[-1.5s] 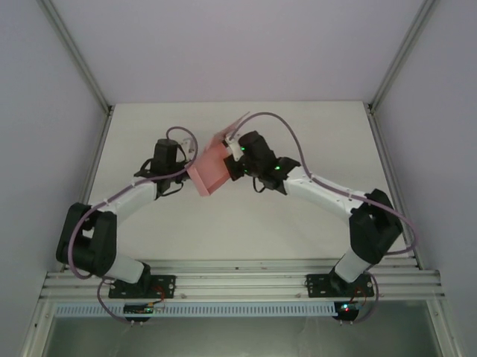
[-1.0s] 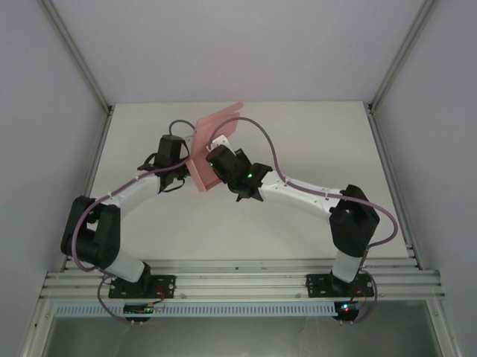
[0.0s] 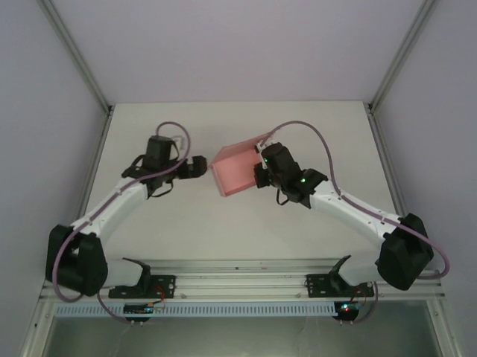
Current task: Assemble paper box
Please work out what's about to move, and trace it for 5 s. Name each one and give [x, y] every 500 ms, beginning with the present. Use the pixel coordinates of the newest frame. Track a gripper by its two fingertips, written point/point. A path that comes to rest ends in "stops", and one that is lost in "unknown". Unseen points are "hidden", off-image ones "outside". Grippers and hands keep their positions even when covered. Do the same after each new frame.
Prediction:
pink paper box: [241, 166] [240, 168] [240, 170] [239, 172] [240, 171] [241, 168] [239, 165] [237, 175] [234, 185] [233, 189] [234, 189]
robot's left gripper: [180, 164]/[203, 162] [160, 177]/[185, 171] [183, 173]/[205, 174] [198, 152]/[217, 157] [214, 157]/[216, 158] [218, 157]/[218, 157] [216, 149]/[216, 149] [221, 156]/[221, 156] [219, 178]/[222, 178] [194, 186]/[218, 185] [194, 182]/[214, 172]
robot's right gripper: [259, 166]/[260, 165] [264, 194]/[265, 194] [252, 187]/[271, 185] [252, 160]/[271, 147] [257, 159]/[266, 151] [261, 156]/[262, 155] [257, 145]/[258, 145] [258, 155]/[260, 155] [257, 170]/[260, 170] [252, 179]/[256, 179] [249, 190]/[256, 187]

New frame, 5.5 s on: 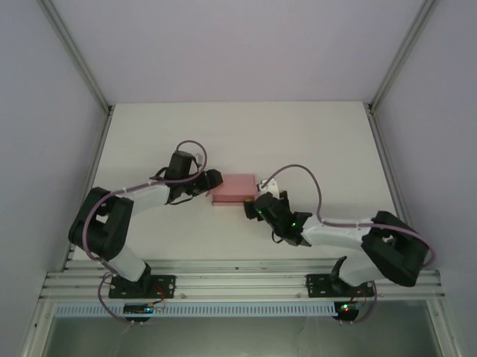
pink paper box: [234, 190] [234, 190] [234, 189] [234, 189] [239, 184] [248, 189] [256, 193] [253, 193] [246, 193] [240, 202] [241, 202]
robot's left gripper: [210, 183]/[222, 177] [217, 183]/[221, 181] [216, 183]/[217, 182] [216, 184]/[217, 182] [208, 167]/[219, 162] [231, 175]/[246, 198] [235, 179]/[244, 206] [240, 185]/[243, 197] [228, 192]/[230, 202] [224, 200]/[226, 209] [226, 200]/[227, 210]
robot's right gripper: [249, 200]/[273, 194] [265, 207]/[289, 205] [254, 187]/[274, 192] [239, 180]/[251, 187] [247, 175]/[253, 181] [265, 171]/[268, 181] [269, 181]/[272, 192] [266, 179]/[269, 193] [284, 159]/[296, 171] [265, 184]/[276, 174] [259, 190]/[266, 182]

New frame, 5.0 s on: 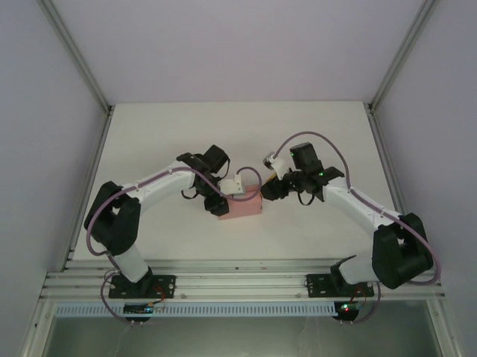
robot's left gripper: [226, 200]/[227, 209] [225, 200]/[226, 209] [226, 198]/[228, 207] [227, 196]/[230, 206] [230, 193]/[233, 204] [228, 181]/[237, 203] [212, 180]/[225, 191] [214, 191]/[220, 195] [208, 184]/[217, 190] [211, 185]/[217, 188] [218, 187]/[218, 187]

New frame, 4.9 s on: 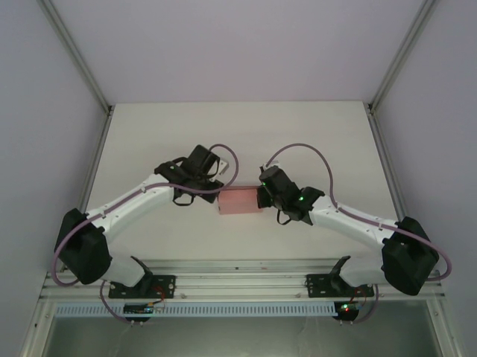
robot's left gripper: [217, 187]/[217, 187] [219, 186]/[219, 186] [219, 186]/[219, 186] [219, 190]/[219, 190] [219, 200]/[219, 200] [215, 198]/[221, 198] [201, 185]/[223, 184] [214, 195]/[225, 193] [222, 192]/[222, 192] [222, 190]/[224, 190] [210, 173]/[230, 174]
robot's right gripper: [262, 190]/[263, 190] [264, 193]/[264, 192] [263, 193]/[263, 193] [263, 194]/[264, 194] [258, 200]/[265, 197] [254, 196]/[274, 189] [258, 192]/[278, 188] [259, 201]/[277, 198] [258, 204]/[268, 198] [256, 202]/[265, 197] [249, 188]/[269, 178]

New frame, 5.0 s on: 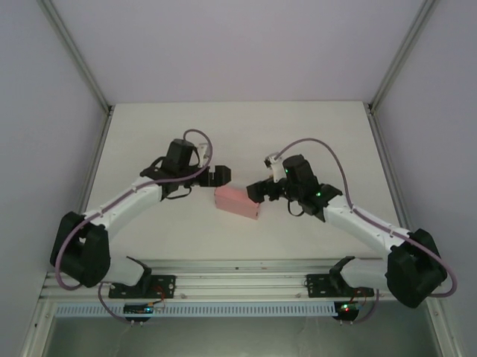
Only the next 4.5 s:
pink paper box: [238, 202] [238, 202] [238, 202] [239, 184] [243, 170] [247, 169] stops
robot's left gripper: [209, 173]/[230, 173] [163, 169]/[188, 165] [162, 182]/[188, 177] [160, 179]/[186, 174] [158, 180]/[183, 175] [157, 180]/[183, 175] [157, 179]/[183, 174] [149, 172]/[177, 168] [130, 184]/[156, 179] [133, 173]/[159, 170]
robot's right gripper: [248, 188]/[269, 178] [230, 201]/[241, 178] [237, 211]/[241, 194] [241, 194]/[241, 183] [245, 169]/[244, 159] [248, 176]/[246, 159] [252, 192]/[250, 167] [269, 155]/[289, 135] [307, 181]/[332, 177] [312, 175]/[336, 173]

